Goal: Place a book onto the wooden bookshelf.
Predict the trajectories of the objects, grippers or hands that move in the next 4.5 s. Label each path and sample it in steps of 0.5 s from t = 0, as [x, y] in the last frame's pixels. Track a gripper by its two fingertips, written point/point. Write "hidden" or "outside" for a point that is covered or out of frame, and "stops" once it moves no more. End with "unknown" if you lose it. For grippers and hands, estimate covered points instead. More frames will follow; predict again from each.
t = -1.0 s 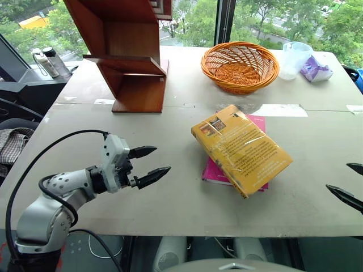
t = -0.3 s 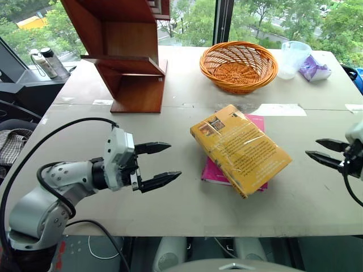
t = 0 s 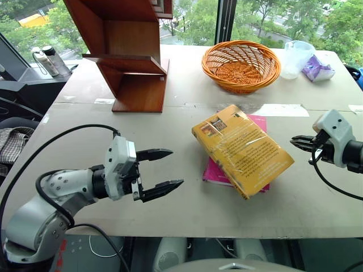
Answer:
yellow book: [241, 149] [239, 150] [230, 153] [226, 152] [229, 153] [197, 124] [182, 34] [159, 19] [130, 47] [127, 49]
left gripper: [173, 152]/[184, 181] [168, 156]/[182, 182] [162, 153]/[178, 172] [185, 154]/[189, 150] [207, 149]/[212, 143] [181, 124]/[184, 117] [168, 45]/[171, 36] [146, 26]/[146, 15] [128, 57]/[123, 34] [134, 63]/[123, 31]
right gripper: [292, 138]/[290, 141] [273, 148]/[272, 151] [261, 146]/[261, 149] [305, 142]/[295, 169] [302, 139]/[292, 174] [293, 129]/[282, 162] [301, 97]/[286, 124] [299, 79]/[282, 106] [297, 67]/[278, 96] [298, 60]/[278, 89]

